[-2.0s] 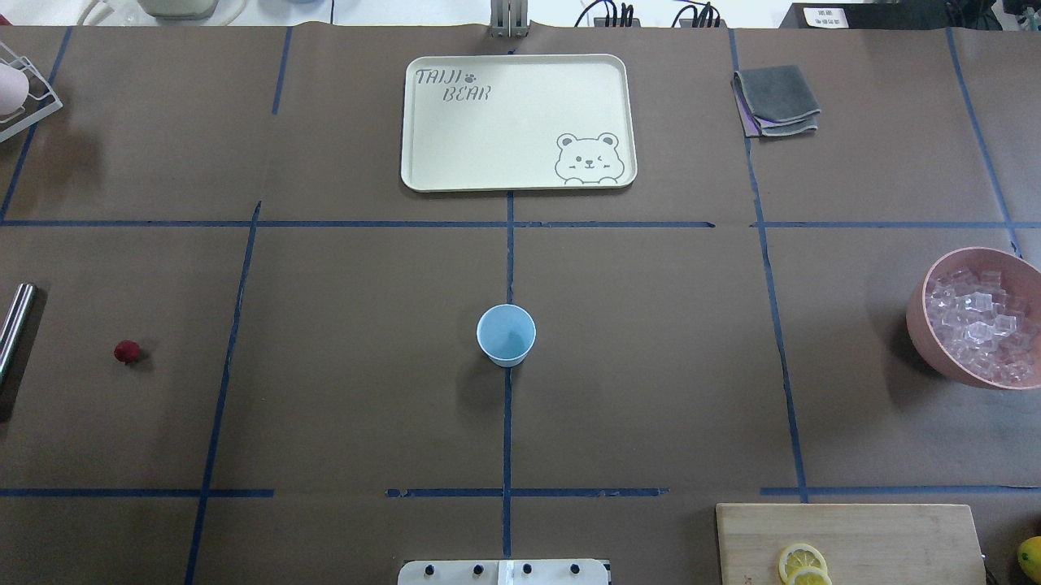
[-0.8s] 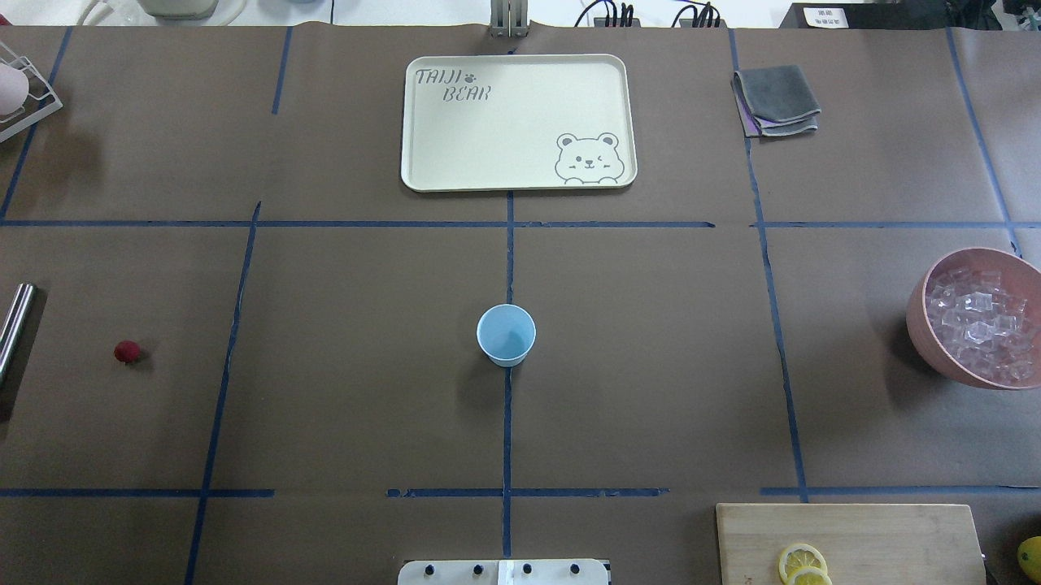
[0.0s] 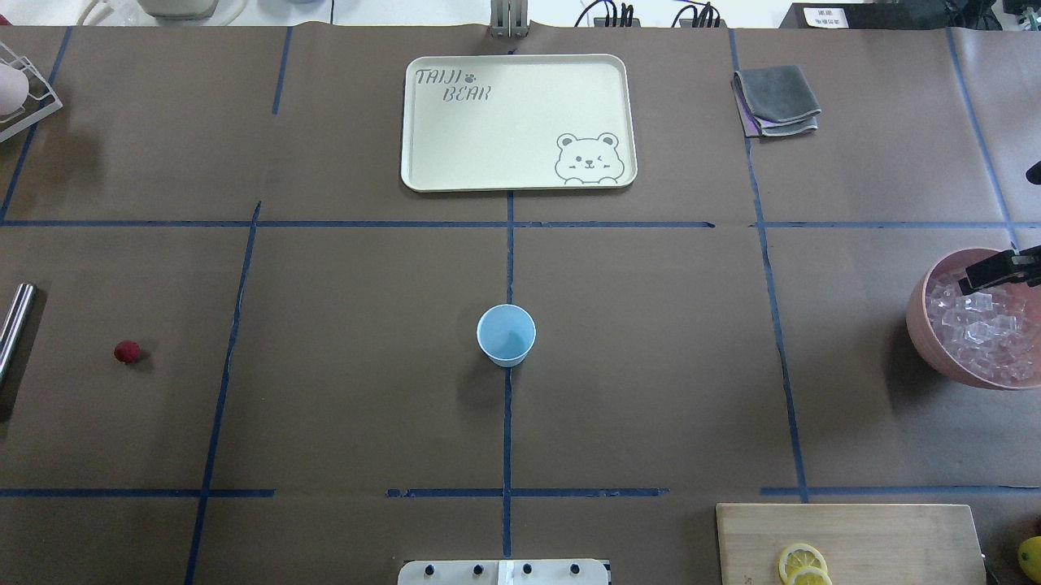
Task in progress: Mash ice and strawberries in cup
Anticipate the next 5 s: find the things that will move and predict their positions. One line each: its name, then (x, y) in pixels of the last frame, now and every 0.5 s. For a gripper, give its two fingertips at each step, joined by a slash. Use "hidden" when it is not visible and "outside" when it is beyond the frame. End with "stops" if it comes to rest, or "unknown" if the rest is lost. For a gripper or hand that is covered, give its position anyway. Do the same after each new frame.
clear ice cube: (976, 302) (975, 303) (968, 305) (951, 282) (890, 230) (730, 249) (569, 296) hidden hidden hidden (504, 346)
robot's right gripper: (962, 289)/(1022, 281) (956, 307)/(1010, 299) (960, 310)/(989, 305) (956, 287)/(973, 284) (889, 238)/(905, 233) (732, 253)/(748, 250) (571, 312)/(590, 311) (486, 338)/(505, 339) (485, 329)/(506, 330) (472, 326)/(530, 328) (557, 293)/(624, 290)

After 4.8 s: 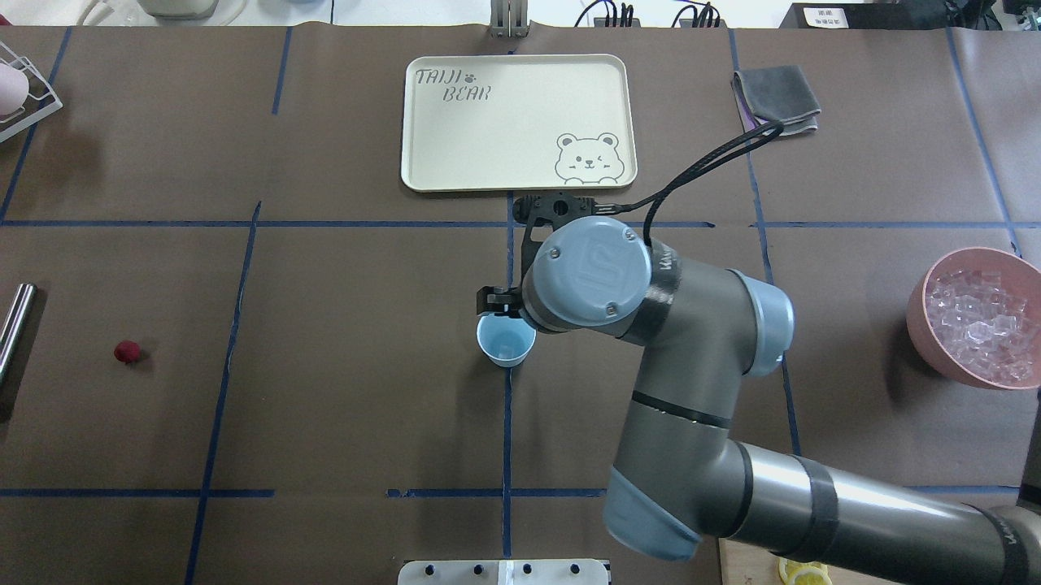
robot's right gripper: (503, 309)/(571, 310) (652, 277)/(717, 269) (829, 285)/(890, 275) (927, 303)/(990, 299) (951, 312)/(1012, 325) (976, 332)/(1026, 344) (969, 334)/(1014, 345) (963, 338)/(1005, 347) (962, 342)/(999, 349) stops

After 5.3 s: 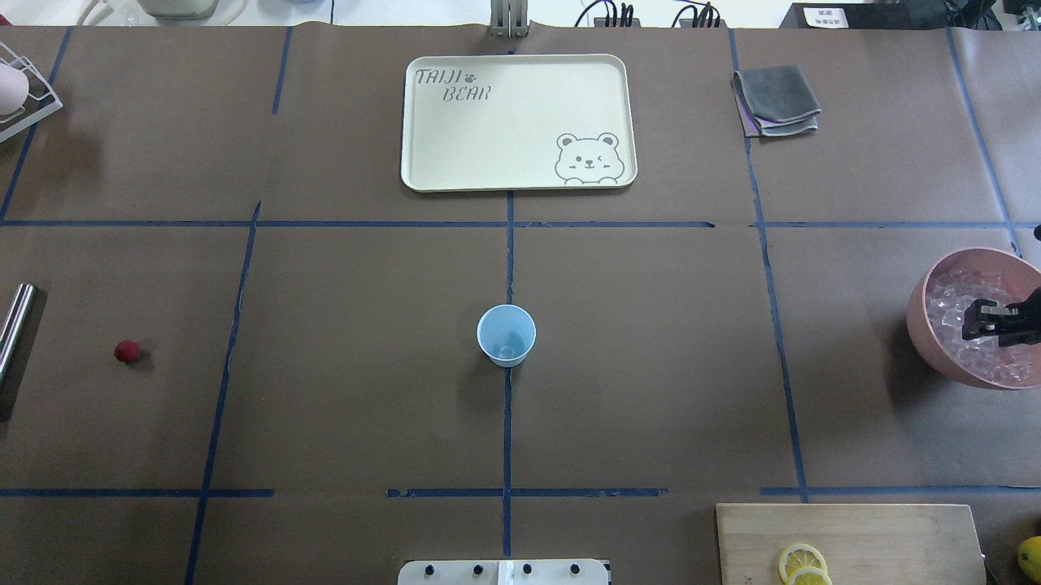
clear ice cube: (979, 332) (975, 329) (971, 308) (915, 272) (763, 247) (613, 275) (536, 303) (506, 320) (506, 327) (506, 334) (506, 340)
robot's right gripper: (963, 333)/(998, 340) (970, 335)/(989, 338) (969, 315)/(987, 317) (914, 274)/(932, 273) (765, 253)/(783, 252) (596, 277)/(615, 278) (509, 295)/(528, 297) (498, 314)/(517, 316) (480, 328)/(538, 331) (503, 285)/(572, 291) (669, 234)/(741, 234)

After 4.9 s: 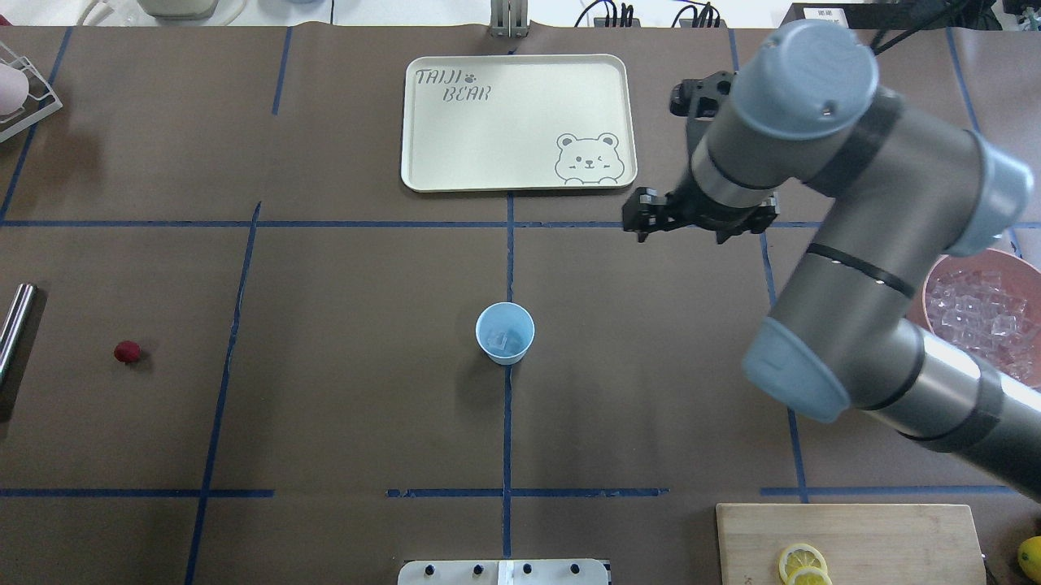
clear ice cube: (1004, 323) (1004, 323) (1004, 323) (1004, 323) (999, 324) (993, 325) (990, 320) (951, 268) (807, 277) (658, 287) (527, 301)
robot's right gripper: (640, 236)/(711, 237) (841, 238)/(912, 232) (940, 277)/(1006, 271) (970, 304)/(1027, 295) (979, 320)/(1026, 311) (980, 326)/(1018, 319) (992, 325)/(1007, 322) (953, 272)/(968, 270) (808, 233)/(823, 233) (636, 257)/(653, 258) (515, 293)/(532, 295)

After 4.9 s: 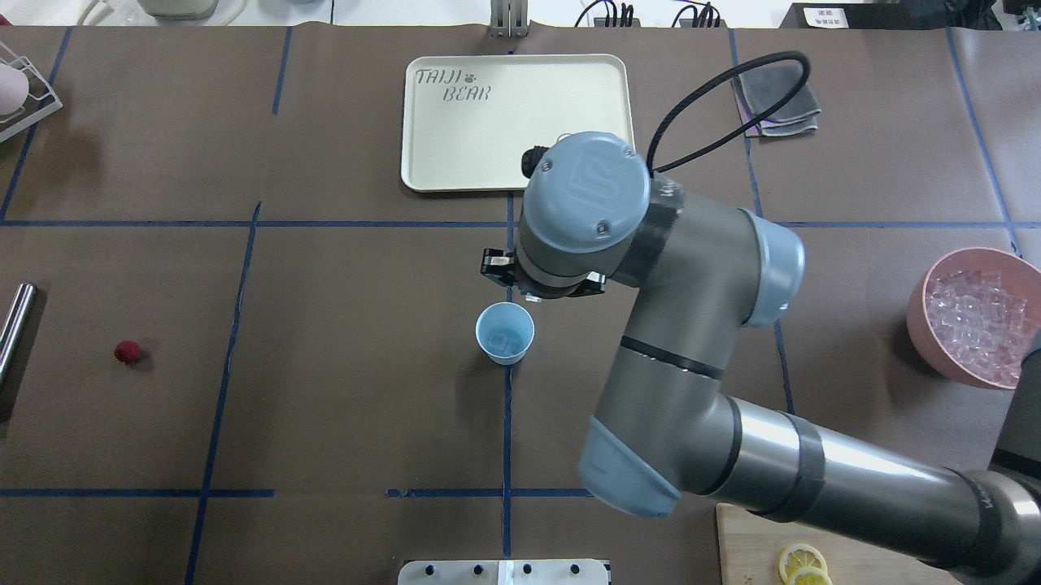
clear ice cube: (532, 296) (506, 327) hidden (507, 338) stops
robot's left gripper: outside outside outside outside outside outside outside outside outside outside (12, 309)/(73, 318)
robot's right gripper: (531, 287)/(547, 290) (493, 318)/(510, 321) (481, 323)/(526, 329) (467, 315)/(535, 326) (524, 237)/(593, 249) (710, 169)/(779, 168) (925, 163)/(990, 150) outside outside stops

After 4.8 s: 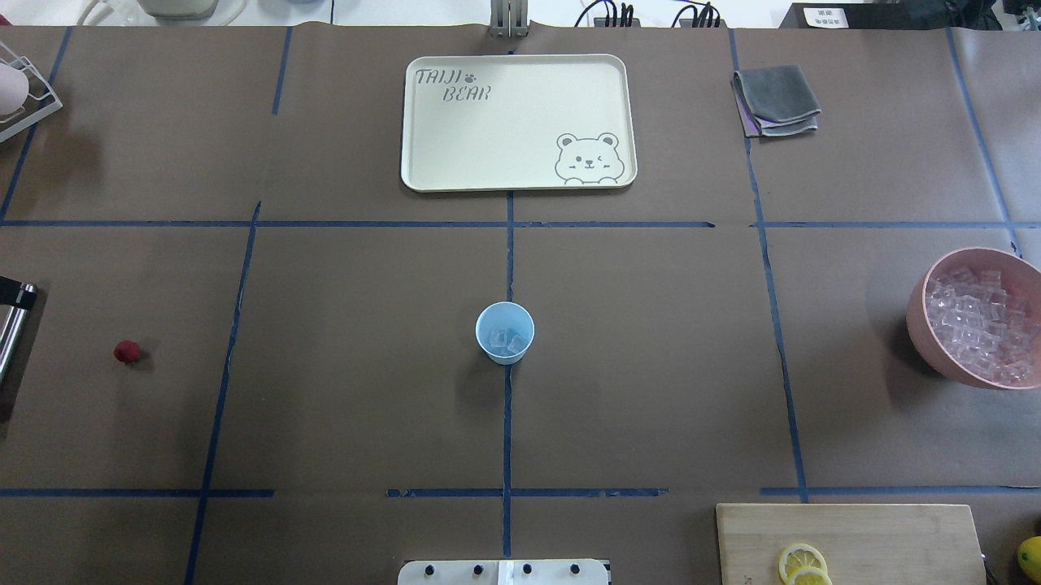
red strawberry: (127, 351) (127, 351) hidden hidden hidden hidden hidden hidden hidden (506, 328) (506, 328)
robot's left gripper: outside/(29, 301) (53, 331)/(113, 340) (81, 342)/(138, 352) (103, 347)/(155, 356) (114, 354)/(153, 361) (144, 342)/(163, 346) (230, 298)/(252, 302) (393, 319)/(417, 321) (487, 319)/(511, 318) (476, 319)/(530, 317) (421, 312)/(492, 318)

